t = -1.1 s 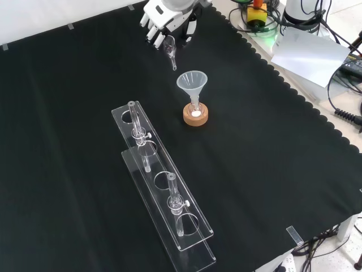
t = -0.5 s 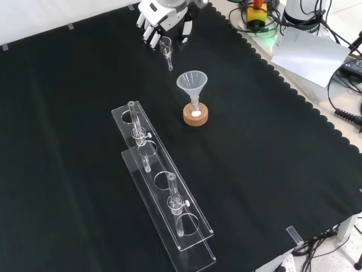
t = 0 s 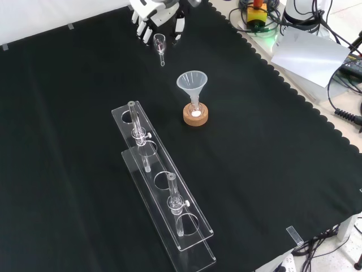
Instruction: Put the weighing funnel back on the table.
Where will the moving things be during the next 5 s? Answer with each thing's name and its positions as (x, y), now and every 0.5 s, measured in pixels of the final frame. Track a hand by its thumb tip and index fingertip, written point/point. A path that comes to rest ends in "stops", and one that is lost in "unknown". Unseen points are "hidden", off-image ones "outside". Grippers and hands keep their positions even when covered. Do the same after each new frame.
glass weighing funnel: (160, 47) (157, 59) (154, 71) (150, 79) (148, 87) (145, 94) (143, 99) (141, 99) stops
white robot hand: (174, 45)/(147, 46) (171, 56)/(144, 58) (167, 68)/(142, 70) (163, 76)/(138, 78) (160, 83)/(136, 85) (157, 90)/(134, 93) (155, 96)/(131, 99) (152, 97)/(129, 100) (150, 97)/(126, 98) (151, 89)/(122, 90) (152, 79)/(118, 81)

